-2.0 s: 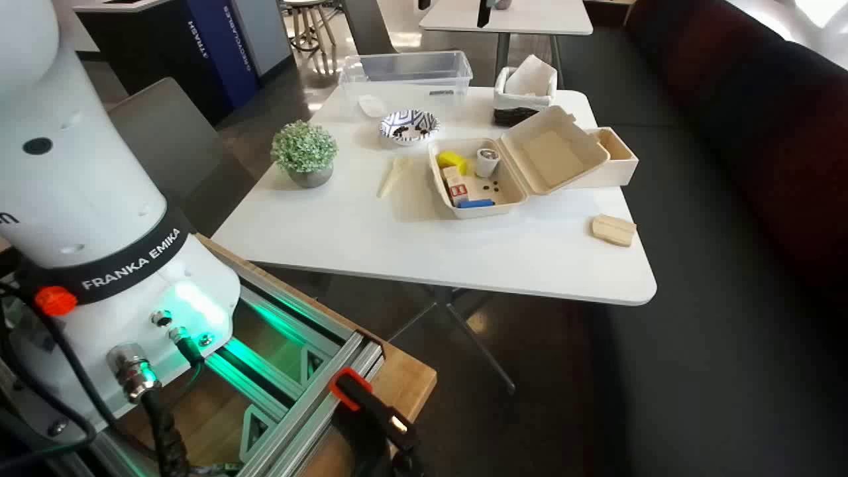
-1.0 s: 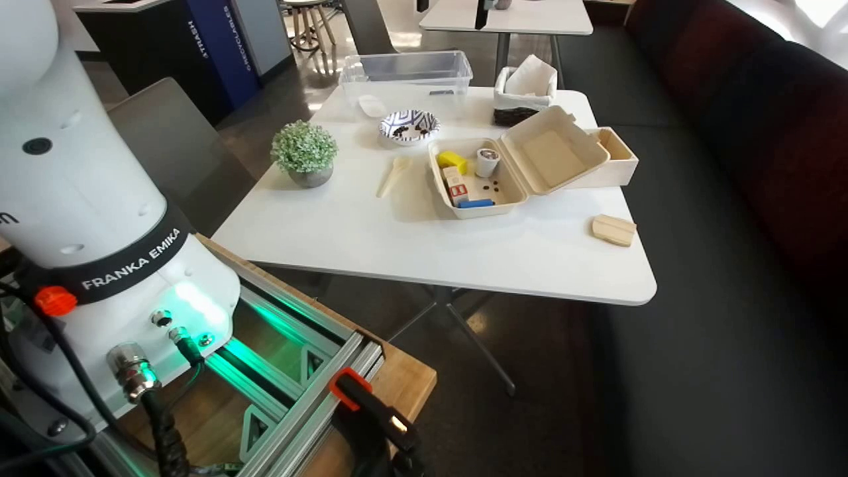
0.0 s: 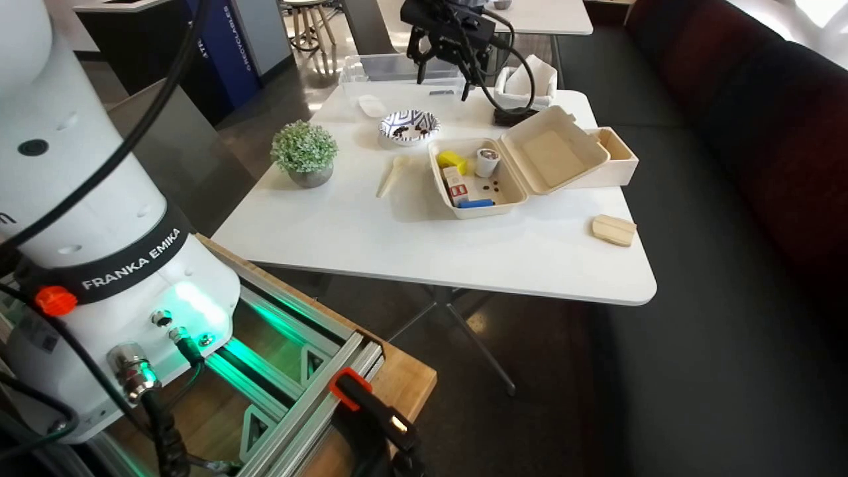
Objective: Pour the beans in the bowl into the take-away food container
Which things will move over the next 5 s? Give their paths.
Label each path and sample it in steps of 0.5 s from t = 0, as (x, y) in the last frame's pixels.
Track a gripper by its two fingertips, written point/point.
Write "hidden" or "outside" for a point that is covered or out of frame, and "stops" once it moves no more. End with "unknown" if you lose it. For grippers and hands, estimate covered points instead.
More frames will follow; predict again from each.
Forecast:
patterned paper bowl: (409, 129) (409, 129) (409, 129) (410, 128) (412, 127) (414, 127) (415, 125) (413, 116) (420, 98) (442, 92) (465, 85)
gripper: (462, 99)/(422, 84) (463, 121)/(427, 107) (466, 117)/(430, 103) (460, 126)/(427, 111) (464, 139)/(433, 124) (455, 140)/(435, 130) (440, 134)/(437, 133) (436, 128)/(434, 127) (445, 106)/(443, 105) (479, 79)/(477, 78) (520, 87)/(517, 86)

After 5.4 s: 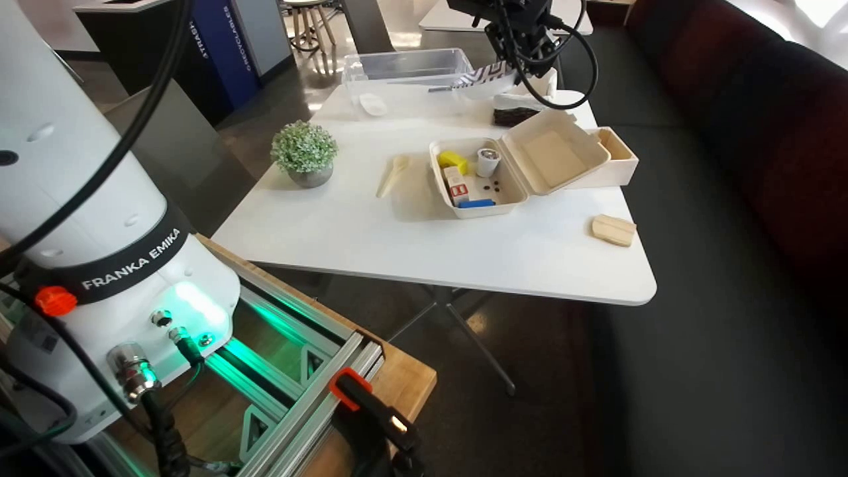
patterned paper bowl: (482, 80) (491, 91) (507, 110) (506, 127) (506, 137) stops
gripper: (519, 86)/(516, 85) (525, 96)/(523, 95) (540, 112)/(538, 111) (535, 126)/(533, 126) (536, 133)/(533, 133) (533, 133)/(531, 134) (532, 136)/(529, 137) (528, 135)/(525, 136) (525, 126)/(523, 128) (524, 119)/(522, 121) (525, 117)/(523, 120)

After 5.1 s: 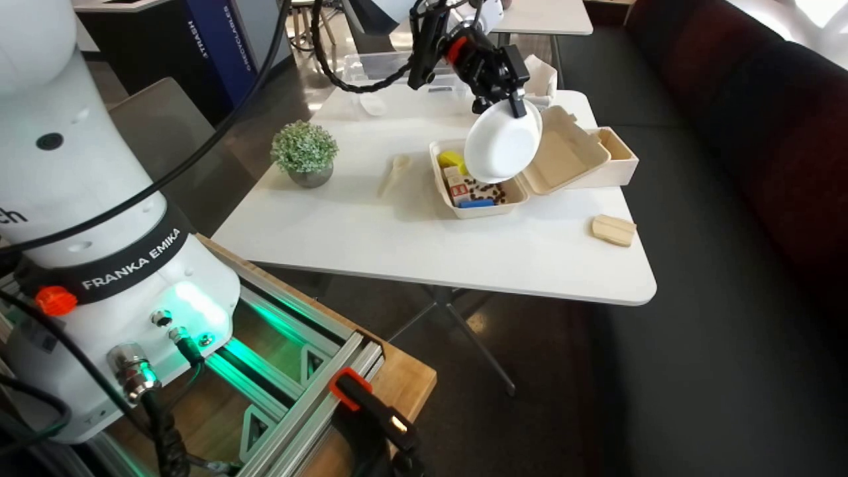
patterned paper bowl: (504, 142) (503, 139) (482, 117) (480, 62) (485, 72) (453, 81) (438, 79) (429, 92) (427, 105) (435, 107) (442, 111)
gripper: (526, 116)/(525, 118) (526, 112)/(525, 115) (506, 98)/(504, 100) (506, 47)/(504, 49) (512, 70)/(510, 70) (477, 91)/(475, 90) (458, 99)/(457, 97) (453, 119)/(451, 117) (447, 125)/(445, 124) (458, 122)/(456, 120) (469, 124)/(465, 122)

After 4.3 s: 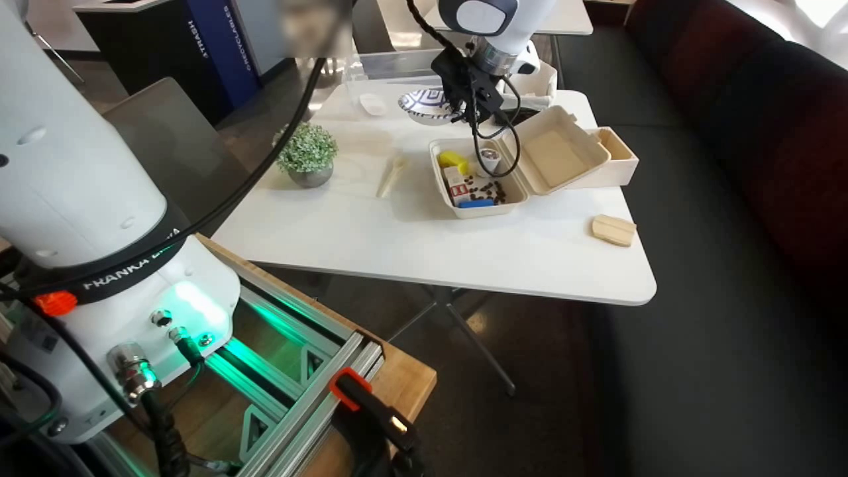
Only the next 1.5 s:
patterned paper bowl: (429, 106) (442, 107) (442, 115) (441, 123)
gripper: (453, 124)/(451, 122) (465, 122)/(463, 120) (471, 128)/(458, 118) (474, 100)/(443, 85)

